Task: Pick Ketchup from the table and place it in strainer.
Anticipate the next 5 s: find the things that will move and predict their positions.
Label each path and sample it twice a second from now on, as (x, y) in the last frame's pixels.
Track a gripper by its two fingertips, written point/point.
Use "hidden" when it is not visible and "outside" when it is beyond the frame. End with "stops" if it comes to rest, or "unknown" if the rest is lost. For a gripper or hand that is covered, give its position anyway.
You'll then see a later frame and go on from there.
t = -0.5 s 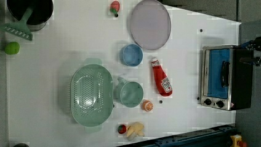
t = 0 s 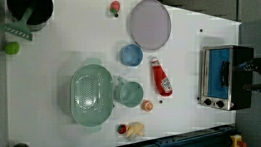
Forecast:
red ketchup bottle: (162, 79) (162, 79) (162, 79) (162, 79) (162, 79) (162, 77) (171, 75) (185, 75) (159, 80) (134, 85) (110, 90)
black two-finger gripper: (233, 68)/(243, 87) (209, 74)/(223, 85) (184, 80)/(202, 82) (168, 83)/(187, 82) (157, 84)/(174, 83) (156, 84)/(169, 83) (165, 84)/(178, 83) (177, 85)/(192, 85) (151, 90)/(167, 91) (125, 95)/(142, 97) (103, 100)/(121, 102)

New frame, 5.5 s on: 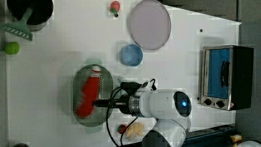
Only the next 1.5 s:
black two-finger gripper: (93, 103)/(113, 104) (110, 81)/(129, 85) (181, 65)/(193, 77) (243, 52)/(250, 71)

